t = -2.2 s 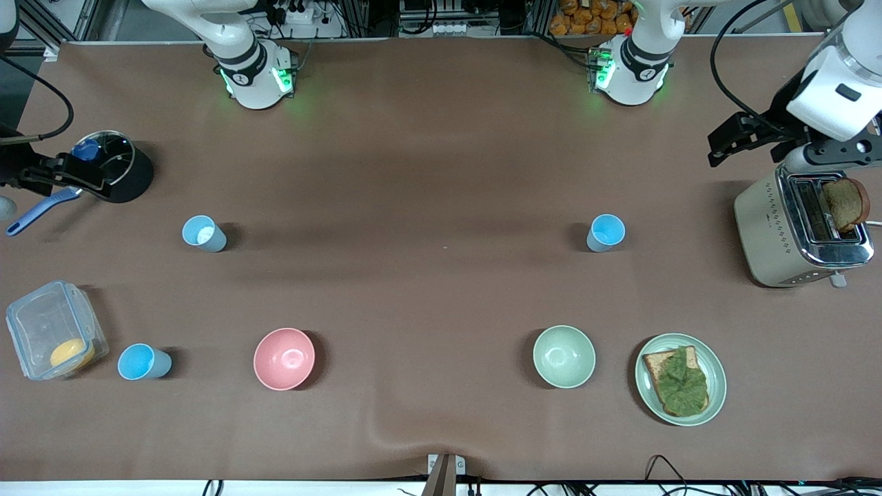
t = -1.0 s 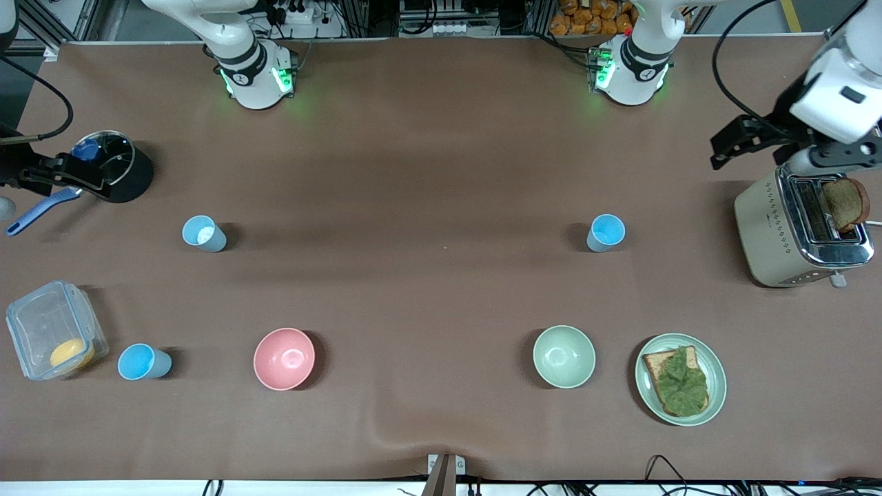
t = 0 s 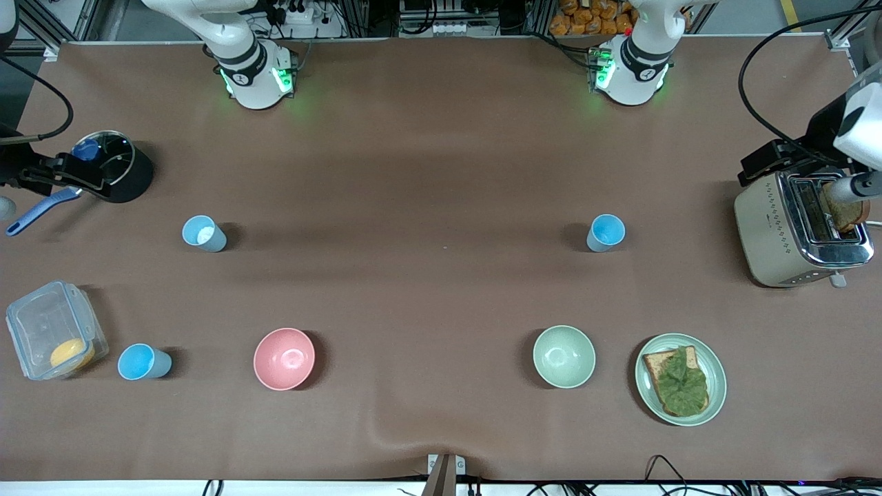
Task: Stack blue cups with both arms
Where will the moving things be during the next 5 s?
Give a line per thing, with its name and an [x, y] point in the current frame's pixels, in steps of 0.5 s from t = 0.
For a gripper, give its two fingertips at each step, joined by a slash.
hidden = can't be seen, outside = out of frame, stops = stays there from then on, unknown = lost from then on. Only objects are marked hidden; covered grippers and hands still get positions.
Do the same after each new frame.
robot's left gripper: [743, 182]/[797, 173] [755, 182]/[809, 171] [761, 181]/[815, 170] [745, 178]/[801, 169] [738, 170]/[794, 161] [735, 191]/[789, 184] [716, 190]/[772, 185] [723, 202]/[781, 196] [726, 210]/[785, 204] [718, 208]/[776, 203] [768, 198]/[822, 187]
robot's right gripper: [53, 191]/[107, 192] [53, 190]/[107, 191] [53, 190]/[107, 191] [54, 190]/[108, 191] [58, 195]/[110, 198] [88, 226]/[133, 230] [134, 241]/[173, 241] [148, 233]/[184, 230] [162, 229]/[196, 226] [184, 226]/[199, 225] [187, 227]/[189, 227]

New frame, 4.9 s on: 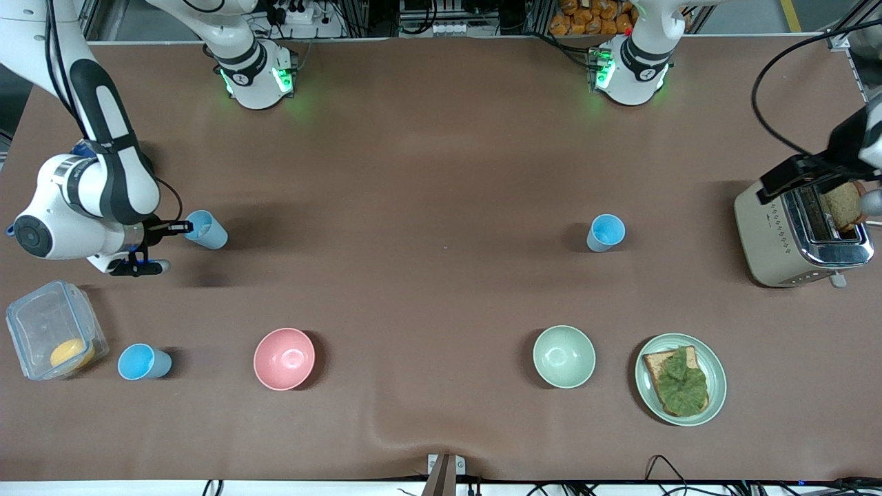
pale blue cup: [207, 230] [222, 233] [312, 235] [405, 235] [452, 233] [473, 229] stops
robot's left gripper: [761, 200]/[816, 190] [749, 195]/[804, 186] [767, 197]/[821, 185] [769, 197]/[822, 186] [766, 199]/[819, 188] [742, 210]/[795, 200] [719, 217]/[770, 209] [669, 230]/[716, 226] [621, 241]/[661, 240] [583, 239]/[621, 237] [575, 231]/[611, 230]
robot's right gripper: [188, 226]/[189, 226] [202, 228]/[203, 228] [294, 230]/[295, 231] [399, 226]/[400, 227] [452, 220]/[453, 220] [462, 218]/[465, 218] [447, 224]/[475, 229] [345, 232]/[384, 242] [233, 251]/[273, 261] [155, 253]/[198, 259] [83, 212]/[130, 221]

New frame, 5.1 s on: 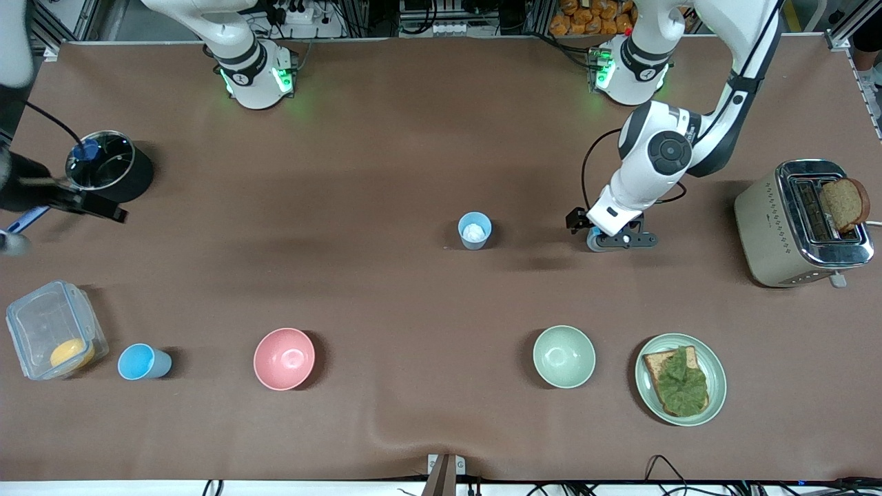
bright blue cup: [605, 233] [605, 233] [609, 233] [602, 234] [562, 233] [498, 223] [484, 224] [475, 225] stops
robot's left gripper: [573, 231]/[610, 230] [569, 233]/[603, 233] [590, 234]/[601, 233] [609, 234]/[610, 234] [547, 222]/[548, 222] [475, 213]/[477, 214] [466, 221]/[467, 221] [460, 216]/[461, 216] [461, 218]/[464, 218] [457, 219]/[471, 219] [509, 255]/[551, 254]
robot's right gripper: [75, 207]/[121, 216] [59, 173]/[111, 179] [53, 168]/[106, 174] [56, 178]/[109, 182] [52, 182]/[106, 187] stops

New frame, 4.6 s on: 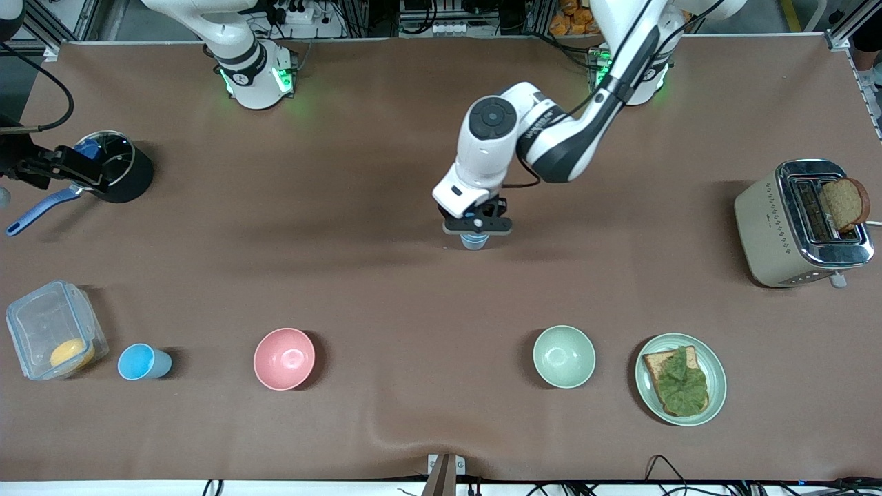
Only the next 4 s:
robot's left gripper: [458, 222]/[476, 223] [540, 259]/[584, 255] [681, 199]/[731, 192] [738, 168]/[785, 159] [769, 177]/[820, 168] [766, 181]/[819, 173] [762, 179]/[818, 173] [759, 176]/[817, 174] [748, 176]/[807, 176]

